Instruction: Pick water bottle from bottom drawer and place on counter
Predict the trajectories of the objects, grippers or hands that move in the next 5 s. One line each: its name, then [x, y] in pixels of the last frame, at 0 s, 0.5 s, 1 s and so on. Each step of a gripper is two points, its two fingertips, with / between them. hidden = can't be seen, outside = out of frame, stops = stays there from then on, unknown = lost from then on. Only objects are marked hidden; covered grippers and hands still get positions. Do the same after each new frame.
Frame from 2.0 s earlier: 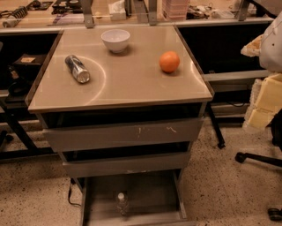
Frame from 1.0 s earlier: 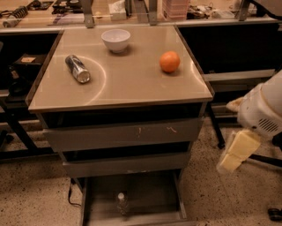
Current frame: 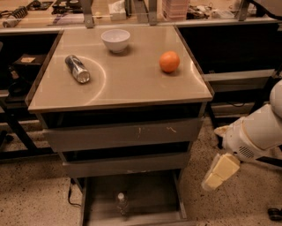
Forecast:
robot gripper: [206, 188]/[215, 131] [191, 190]/[203, 140] [185, 191]/[199, 143] [177, 201]/[191, 155] [167, 210]/[181, 169] [159, 216]/[175, 176] [149, 224]/[167, 187] [149, 224]/[167, 187] [145, 221]/[161, 185] [139, 221]/[156, 186] [135, 222]/[153, 188]

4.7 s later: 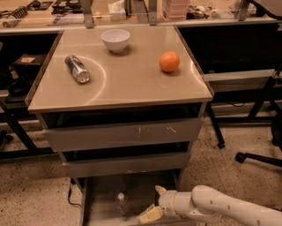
robot gripper: [139, 221]/[156, 186] [134, 223]/[151, 188] [129, 224]/[146, 191] [124, 223]/[142, 190] [122, 220]/[140, 187] [118, 217]/[137, 185] [114, 216]/[135, 185] [112, 215]/[133, 185] [111, 212]/[131, 182] [109, 213]/[129, 183] [109, 208]/[124, 185]

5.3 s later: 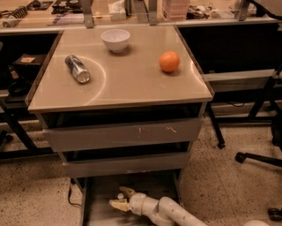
clear plastic water bottle: [123, 203] [123, 203] [122, 204] [122, 204] [124, 204] [126, 204] [127, 202] [132, 195] [137, 187] [140, 178] [138, 171]
robot gripper: [110, 202]/[120, 188] [112, 199]/[118, 190] [112, 198]/[117, 190] [112, 197]/[118, 190] [113, 195]/[120, 188] [114, 193]/[123, 186] [115, 191]/[124, 185] [120, 183]/[129, 177] [125, 174]/[135, 168] [127, 166]/[137, 159] [126, 158]/[136, 152]

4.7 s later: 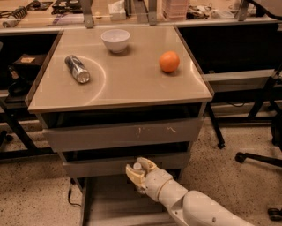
clear plastic water bottle: [140, 178] [138, 168] [135, 156] [133, 147] [132, 141] [138, 125] [144, 101] [148, 80] [149, 72] [147, 60] [143, 55]
robot gripper: [127, 166]/[137, 159] [125, 155]/[135, 148] [121, 143]/[132, 136] [116, 132]/[129, 125] [114, 127]/[127, 119] [119, 110]/[135, 102] [124, 85]/[141, 76] [128, 63]/[146, 54] [128, 52]/[147, 44] [126, 40]/[145, 33] [123, 34]/[142, 29]

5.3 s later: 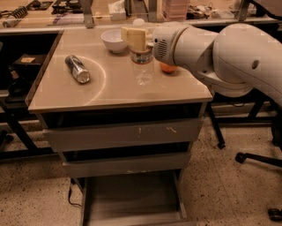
clear plastic water bottle: [142, 53] [137, 50] [131, 47] [126, 46] [122, 48] [119, 50] [118, 54] stops
robot gripper: [122, 31]/[141, 27] [118, 27]/[135, 24] [113, 23]/[128, 21] [109, 22]/[123, 19] [105, 25]/[118, 22] [103, 28]/[115, 25] [103, 33]/[115, 29] [102, 34]/[113, 30] [102, 34]/[114, 30] [102, 34]/[113, 30] [97, 36]/[113, 27]

